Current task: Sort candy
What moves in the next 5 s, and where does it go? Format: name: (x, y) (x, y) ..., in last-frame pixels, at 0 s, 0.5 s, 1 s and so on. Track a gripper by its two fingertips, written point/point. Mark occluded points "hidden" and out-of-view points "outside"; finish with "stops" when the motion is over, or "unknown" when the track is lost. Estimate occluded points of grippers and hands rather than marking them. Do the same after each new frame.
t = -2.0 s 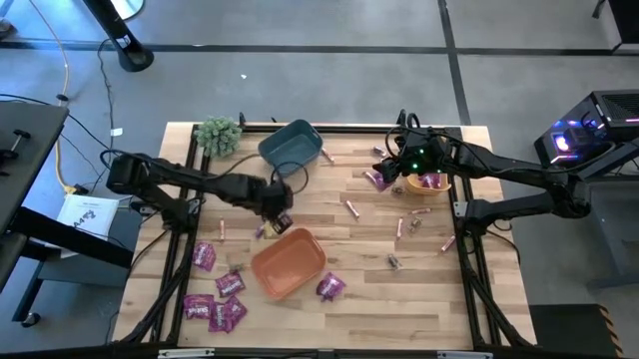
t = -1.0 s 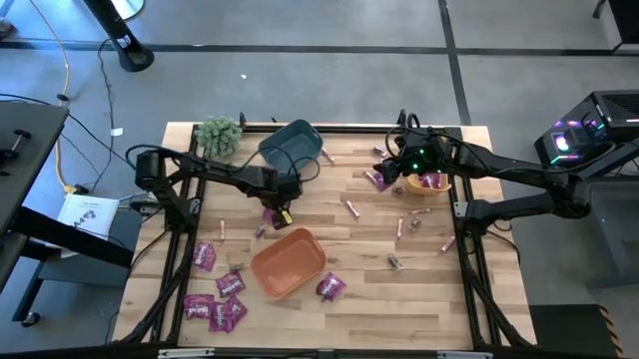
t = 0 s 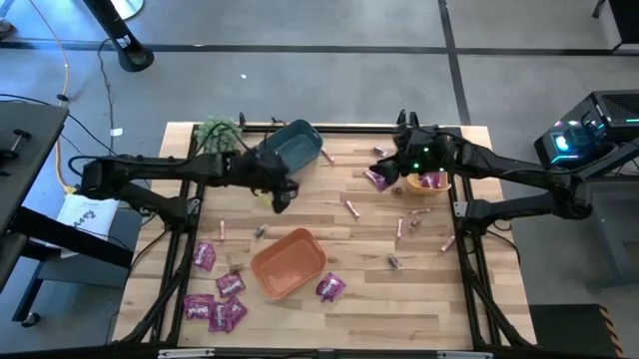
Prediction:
purple candy packet: hidden (341, 173) (360, 166) (358, 164) (358, 163) (358, 162) (361, 160) (381, 155) (417, 158) hidden hidden
robot's left gripper: (298, 186)/(298, 186) (351, 166)/(351, 166) (368, 160)/(368, 160) (366, 160)/(366, 160) (365, 158)/(365, 158) (364, 152)/(364, 152) (364, 147)/(364, 149) (344, 143)/(350, 154) (298, 146)/(304, 156) (281, 157)/(287, 166) (281, 156)/(287, 165)
robot's right gripper: (369, 168)/(376, 163) (373, 161)/(376, 158) (371, 151)/(375, 152) (361, 154)/(365, 155) (362, 155)/(363, 155) (361, 154)/(364, 154) (364, 154)/(364, 154) (388, 146)/(388, 146) (435, 154)/(435, 154) (420, 159)/(429, 158) (383, 182)/(390, 173)

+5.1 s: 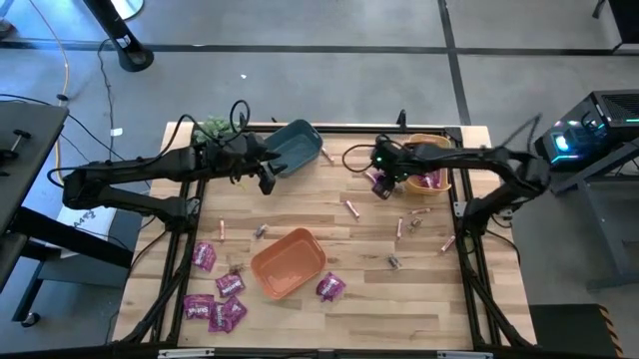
purple candy packet: (382, 179) hidden (395, 167) (417, 165) (423, 167) stops
purple candy packet: (199, 306) (199, 306) (199, 306) (199, 306) (199, 306) (199, 306) (208, 298) (236, 263) (259, 228) stops
purple candy packet: (230, 284) (230, 284) (230, 284) (230, 284) (230, 284) (230, 284) (230, 284) hidden hidden (279, 231) (279, 231)
salmon orange tray: (289, 263) (289, 263) (289, 263) (289, 263) (289, 263) (289, 263) (291, 261) (308, 250) (329, 238) stops
small brown wrapped candy: (236, 268) (236, 268) (236, 268) (236, 268) (236, 268) (236, 268) (236, 268) hidden (243, 233) stops
small silver wrapped candy: (261, 231) (261, 231) (261, 231) (261, 231) (261, 231) (261, 231) (261, 231) (261, 231) hidden (266, 212) (266, 212)
robot's left gripper: (281, 156)/(287, 165) (280, 154)/(286, 163) (280, 155)/(286, 164) (274, 198)/(277, 207) (242, 253)/(243, 259) (202, 313)/(202, 313) (204, 316)/(204, 316) (255, 269)/(255, 269) (274, 245)/(274, 245) (227, 339)/(227, 339) (224, 324)/(224, 324)
robot's right gripper: (382, 182)/(388, 173) (384, 181)/(388, 177) (409, 150)/(410, 150) (430, 155)/(435, 154) (405, 154)/(417, 151) (396, 148)/(407, 146) (391, 150)/(402, 148) stops

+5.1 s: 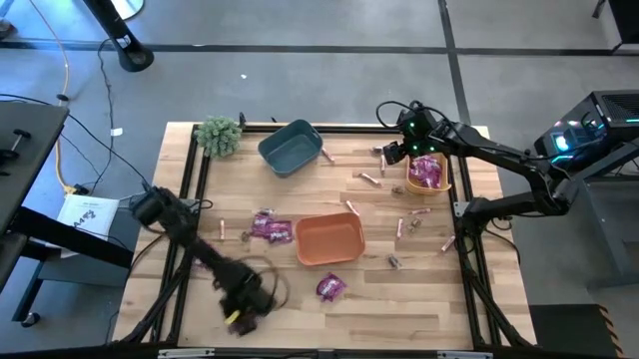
purple candy packet: (262, 225) hidden hidden (262, 225) (264, 225) (265, 225) (268, 226) (271, 229) (302, 212) (351, 189) (399, 166)
purple candy packet: hidden (298, 250) (301, 235) stops
purple candy packet: (204, 256) (204, 256) (204, 256) (213, 255) (237, 253) (260, 251) (270, 250) stops
salmon orange tray: (329, 238) (338, 237) (346, 234) stops
robot's left gripper: (230, 316)/(230, 316) (283, 245)/(283, 245) (221, 254)/(221, 254) (199, 260)/(199, 260) (254, 252)/(254, 252) (284, 231)/(284, 231) (262, 221)/(265, 230) (259, 221)/(263, 234) (269, 208)/(270, 210) (342, 171)/(343, 172) (401, 164)/(401, 166)
robot's right gripper: (388, 153)/(398, 149) (387, 154)/(397, 150) (386, 154)/(395, 150) (385, 151)/(395, 148) (383, 148)/(393, 146) (382, 148)/(392, 146) (382, 149)/(392, 146) (382, 147)/(393, 145) (382, 147)/(393, 145) (377, 134)/(385, 131) (401, 117)/(407, 116)

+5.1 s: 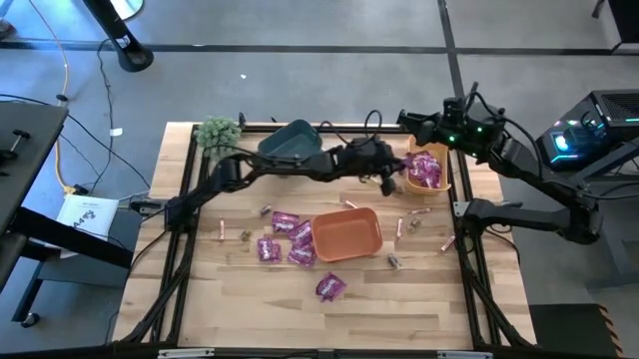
purple candy packet: (425, 170) (425, 170) (425, 170) (425, 170) (425, 170) (422, 170) (402, 172) (374, 177) stops
purple candy packet: (423, 163) (423, 162) (423, 162) (423, 162) (423, 162) hidden hidden (366, 173) stops
purple candy packet: (408, 162) (417, 168) (418, 173) (417, 175) (416, 176) (411, 176) (391, 179) (374, 189) hidden hidden hidden
yellow tray: (428, 166) (428, 166) (428, 166) (428, 166) (428, 166) (422, 166) (400, 168) (374, 175) stops
pink candy roll: (369, 179) (369, 179) (369, 179) (369, 179) (369, 179) (369, 179) (365, 182) (348, 193) stops
pink candy roll: hidden hidden hidden hidden (382, 166) (382, 166) hidden (341, 182) stops
small brown wrapped candy: (397, 190) (397, 190) hidden hidden (397, 190) (396, 191) (387, 198) (380, 208) hidden hidden hidden
robot's left gripper: (406, 164)/(406, 165) (422, 154)/(426, 159) (412, 170)/(419, 178) (417, 151)/(418, 155) (355, 133)/(355, 138) (280, 93)/(280, 93) (215, 95)/(215, 95) (226, 102)/(226, 102) stops
robot's right gripper: (401, 117)/(407, 116) (401, 115)/(407, 114) (404, 112)/(410, 112) (404, 114)/(412, 114) (425, 142)/(430, 142) (417, 160)/(417, 160) (380, 168)/(380, 168) (353, 176)/(353, 176) (378, 198)/(378, 198) (388, 210)/(388, 210) (374, 205)/(374, 205)

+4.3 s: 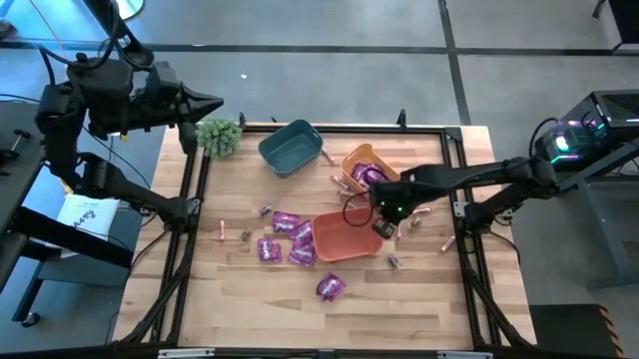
purple candy packet: (286, 221) (286, 221) (286, 221) (286, 221) (286, 221) (286, 222) (287, 224) (293, 214) (322, 175) (347, 158) (359, 168)
robot's left gripper: (223, 100)/(223, 100) (223, 99)/(223, 99) (223, 100)/(223, 100) (224, 129)/(224, 129) (267, 219)/(267, 219) (268, 230)/(268, 231) (279, 216)/(281, 228) (289, 221)/(289, 227) (309, 165)/(310, 165) (361, 157)/(363, 163) (327, 174)/(331, 187)
robot's right gripper: (386, 217)/(386, 217) (377, 213)/(377, 213) (372, 186)/(372, 186) (363, 167)/(363, 167) (333, 172)/(333, 172) (315, 194)/(319, 187) (321, 179)/(325, 172) (324, 181)/(328, 174) (359, 148)/(364, 138) (367, 139)/(373, 129) (368, 137)/(375, 126)

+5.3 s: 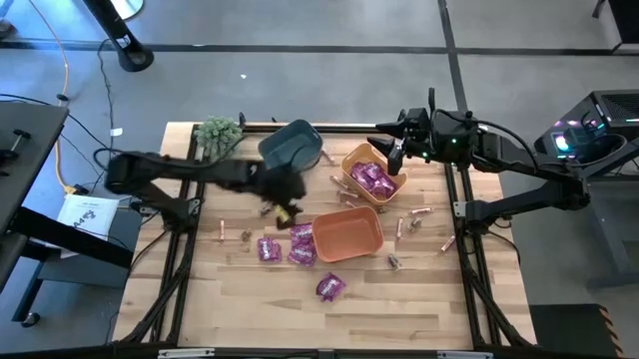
purple candy packet: (303, 233) (303, 234) (298, 220) (323, 163) (357, 170) (363, 173) stops
purple candy packet: (270, 250) (270, 250) (270, 250) (270, 250) (270, 250) (270, 250) (270, 250) (273, 247) (298, 221) (340, 168) (353, 173)
robot's left gripper: (300, 199)/(302, 210) (297, 227)/(298, 238) (296, 228)/(297, 230) (321, 168)/(321, 169) (366, 159)/(369, 166) (324, 189)/(326, 202) (262, 230)/(264, 243) (262, 238)/(263, 251) (288, 220)/(288, 221) (336, 161)/(336, 161) (353, 157)/(356, 164)
robot's right gripper: (369, 138)/(377, 127) (370, 137)/(377, 127) (370, 139)/(378, 129) (370, 138)/(378, 128) (370, 137)/(378, 128) (370, 141)/(378, 132) (362, 149)/(370, 139) (359, 151)/(367, 141) (360, 150)/(368, 140) (375, 137)/(384, 128) (376, 136)/(385, 127)

